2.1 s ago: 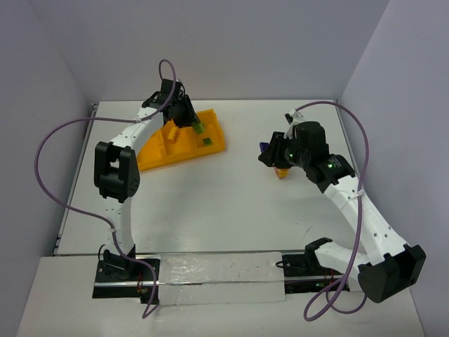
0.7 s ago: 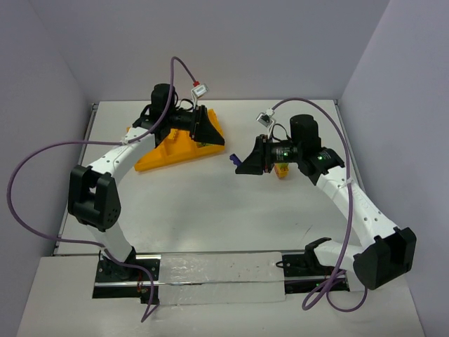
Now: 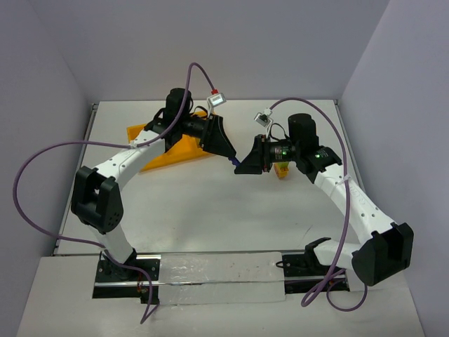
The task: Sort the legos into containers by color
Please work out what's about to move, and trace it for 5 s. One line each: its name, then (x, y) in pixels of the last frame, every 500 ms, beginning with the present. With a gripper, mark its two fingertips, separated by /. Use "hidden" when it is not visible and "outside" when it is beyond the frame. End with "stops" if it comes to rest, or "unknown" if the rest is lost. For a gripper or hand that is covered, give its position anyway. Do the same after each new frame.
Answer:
purple lego brick: (235, 161) (235, 161) (235, 161) (217, 149) (157, 120) (144, 134) (150, 153) stops
lime green lego brick: (282, 160) (282, 160) (282, 160) (282, 160) (282, 160) (282, 160) (282, 160) (282, 160) (282, 160) (277, 161) (242, 164)
small lime green lego brick: (283, 165) (283, 165) (283, 165) (283, 165) (283, 165) (283, 165) (283, 165) (283, 165) (283, 165) (277, 167) (243, 169)
yellow lego with black stripes: (281, 168) (281, 168) (281, 168) (281, 168) (281, 168) (281, 168) (281, 168) (281, 168) (281, 168) (275, 168) (242, 171)
rounded yellow lego brick: (281, 171) (281, 171) (281, 171) (281, 171) (281, 171) (281, 171) (281, 171) (281, 171) (281, 171) (275, 171) (242, 174)
robot's left gripper: (236, 153)/(234, 155) (238, 159)/(237, 160) (238, 159)/(237, 160) (219, 136)/(221, 136) (142, 119)/(150, 116) (138, 134)/(145, 131) (133, 137)/(152, 129) (151, 116)/(174, 109) (162, 121)/(185, 116) (165, 123)/(188, 118) (160, 123)/(184, 119)
robot's right gripper: (235, 170)/(237, 168) (235, 170)/(237, 167) (234, 169)/(237, 166) (241, 167)/(255, 163) (263, 153)/(284, 152) (267, 153)/(289, 155) (274, 154)/(297, 158) (275, 159)/(297, 162) (275, 158)/(292, 161) (278, 160)/(288, 161) (237, 163)/(246, 162)

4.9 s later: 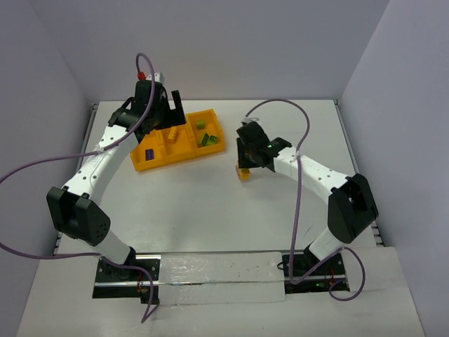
lime green lego brick: (243, 164) (233, 165) (228, 166) (228, 166) (228, 166) (230, 167) (232, 167) (222, 152) (219, 138) (222, 136) (222, 136)
small lime green lego brick: (244, 168) (235, 171) (230, 172) (230, 172) (230, 172) (231, 172) (232, 172) (224, 159) (224, 144) (227, 142) (227, 141)
yellow lego with black stripes: (243, 171) (234, 173) (229, 175) (229, 175) (229, 175) (230, 175) (232, 176) (226, 161) (230, 147) (234, 145) (234, 143)
rounded yellow lego brick: (243, 173) (235, 177) (230, 178) (230, 178) (230, 178) (230, 179) (232, 179) (229, 165) (236, 151) (241, 149) (241, 148)
robot's left gripper: (161, 123)/(184, 118) (159, 126)/(182, 121) (173, 129)/(197, 126) (220, 158)/(243, 154) (219, 168)/(237, 162) (225, 168)/(233, 166) (228, 168)/(235, 167) (217, 150)/(223, 150) (217, 139)/(220, 139) (220, 136)/(222, 136) (221, 135)/(222, 135)
robot's right gripper: (242, 163)/(251, 163) (226, 169)/(236, 167) (228, 154)/(251, 152) (286, 152)/(308, 161) (282, 152)/(304, 160) (281, 152)/(303, 161) (281, 152)/(302, 160) (269, 155)/(288, 161) (248, 158)/(257, 158) (243, 152)/(247, 151) (231, 145)/(230, 146)

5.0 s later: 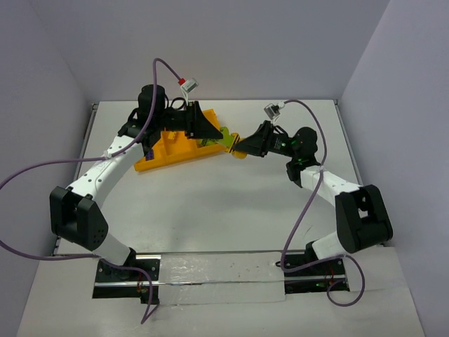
lime green lego brick: (222, 136) (222, 136) (216, 132) (203, 121) (197, 123) (204, 130) hidden hidden hidden (204, 130) (204, 130)
small lime green lego brick: (227, 141) (227, 141) (237, 143) (260, 147) (274, 152) (270, 152) (251, 153) (247, 154) stops
yellow lego with black stripes: (234, 143) (234, 144) (241, 145) (263, 150) (276, 155) (273, 155) (256, 155) (252, 156) stops
rounded yellow lego brick: (241, 148) (241, 149) (249, 150) (269, 155) (281, 161) (279, 161) (264, 161) (261, 161) stops
robot's left gripper: (221, 135)/(222, 135) (220, 136)/(222, 135) (216, 135)/(218, 134) (200, 122)/(205, 121) (194, 123)/(200, 121) (194, 123)/(212, 119) (222, 131)/(229, 133) (236, 147)/(235, 152) (245, 150)/(243, 153) (245, 150)/(245, 152) (247, 150)/(247, 152)
robot's right gripper: (232, 146)/(232, 146) (229, 143)/(228, 145) (237, 152)/(236, 154) (262, 145)/(270, 146) (272, 155)/(281, 157) (267, 155)/(275, 157) (249, 154)/(253, 153) (247, 159)/(249, 156) stops

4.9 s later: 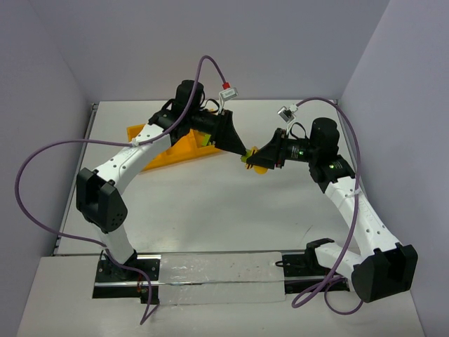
small lime green lego brick: (246, 156) (246, 157) (244, 157) (224, 145) (205, 125) (199, 130) (199, 132) hidden hidden hidden hidden
yellow lego with black stripes: (251, 157) (250, 159) (250, 159) (251, 155) (255, 154) (257, 155) (257, 156) (252, 155) (247, 153) (244, 152) (244, 150)
rounded yellow lego brick: (260, 163) (260, 164) (259, 164) (260, 161) (264, 160) (266, 160) (265, 161) (261, 159) (256, 158) (253, 157) (253, 156)
robot's left gripper: (246, 150)/(247, 152) (249, 152)/(250, 154) (248, 152)/(248, 154) (226, 143)/(227, 144) (200, 119)/(206, 118) (196, 126)/(204, 124) (199, 123)/(215, 121) (220, 140)/(229, 143) (227, 154)/(232, 158) (237, 158)/(239, 160) (243, 156)/(244, 158)
robot's right gripper: (247, 160)/(249, 157) (246, 160)/(248, 158) (246, 160)/(248, 157) (247, 155)/(250, 154) (252, 155)/(258, 154) (254, 156)/(260, 156) (254, 156)/(261, 157) (248, 156)/(254, 157) (242, 154)/(245, 154) (239, 154)/(241, 152) (239, 152)/(241, 151)

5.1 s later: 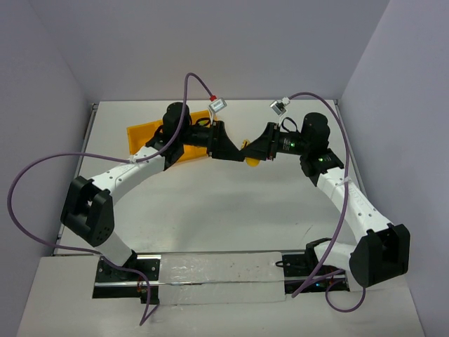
yellow lego with black stripes: (244, 150) (244, 146) (244, 145) (239, 140) (231, 136) (196, 111) hidden (181, 142) stops
rounded yellow lego brick: (253, 156) (252, 153) (251, 151) (249, 144) (250, 146) (267, 144) (269, 145) (265, 146) (248, 153) (239, 163) (239, 164)
robot's left gripper: (243, 157)/(244, 158) (244, 158)/(244, 159) (245, 158)/(244, 158) (238, 152)/(238, 152) (233, 149)/(233, 149) (200, 124)/(205, 123) (173, 145)/(180, 143) (166, 140)/(183, 136) (199, 133)/(209, 132) (229, 148)/(231, 151) (235, 155)/(236, 158)
robot's right gripper: (239, 152)/(241, 151) (239, 148)/(240, 147) (238, 147)/(242, 145) (242, 149)/(248, 146) (246, 148)/(249, 147) (262, 146)/(268, 147) (265, 147)/(273, 149) (263, 149)/(270, 150) (244, 156)/(249, 155) (236, 167)/(239, 164) (236, 168)/(239, 166)

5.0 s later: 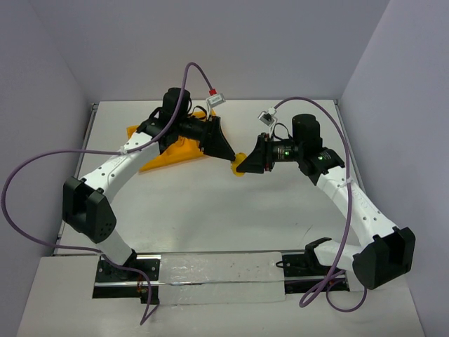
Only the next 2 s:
rounded yellow lego brick: (239, 164) (237, 163) (233, 156) (200, 134) (175, 128)
robot's left gripper: (235, 155)/(236, 158) (239, 162)/(239, 163) (235, 155)/(236, 157) (195, 129)/(201, 128) (171, 129)/(178, 127)
robot's right gripper: (236, 168)/(239, 166) (236, 169)/(238, 166) (235, 168)/(242, 164) (251, 159)/(266, 156) (272, 145)/(293, 149)

